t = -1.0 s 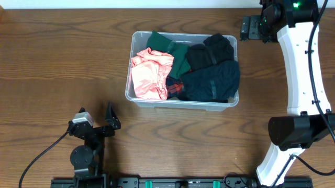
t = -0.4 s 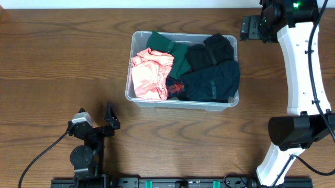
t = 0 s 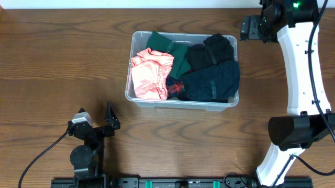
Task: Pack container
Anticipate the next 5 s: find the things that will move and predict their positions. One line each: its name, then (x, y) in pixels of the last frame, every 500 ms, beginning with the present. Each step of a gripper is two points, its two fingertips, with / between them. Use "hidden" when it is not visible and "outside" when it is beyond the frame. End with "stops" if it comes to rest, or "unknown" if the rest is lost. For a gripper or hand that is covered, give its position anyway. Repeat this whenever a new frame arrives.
robot's right gripper: (247, 33)/(279, 35) (247, 33)/(279, 35) (247, 33)/(279, 35) (248, 34)/(279, 36) (245, 11)/(277, 13) (249, 55)/(284, 51) (245, 97)/(275, 95) (241, 106)/(270, 105) (243, 105)/(272, 104) stops

